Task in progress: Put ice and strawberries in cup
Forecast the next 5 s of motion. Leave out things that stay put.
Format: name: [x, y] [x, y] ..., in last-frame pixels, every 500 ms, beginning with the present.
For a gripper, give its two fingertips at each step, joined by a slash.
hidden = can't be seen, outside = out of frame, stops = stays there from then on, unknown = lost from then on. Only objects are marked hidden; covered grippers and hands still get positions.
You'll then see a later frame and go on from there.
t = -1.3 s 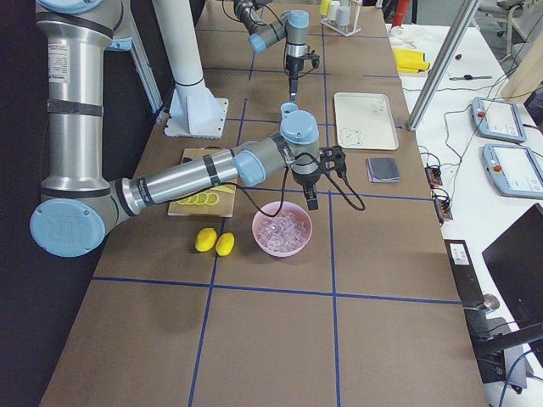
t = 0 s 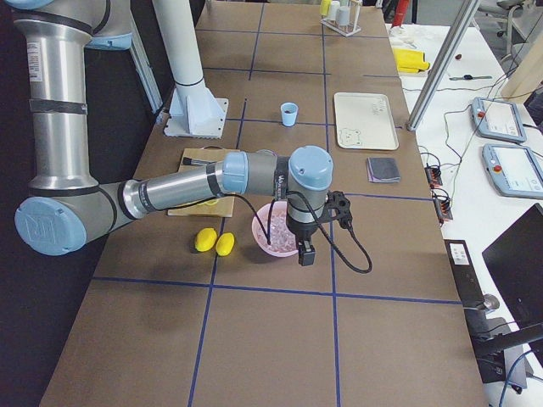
right gripper: [306, 265]/[305, 261] [302, 270]/[301, 266] [299, 277]/[299, 273] [299, 289]/[299, 285] [301, 292]/[300, 288] [302, 292]/[301, 287] stops

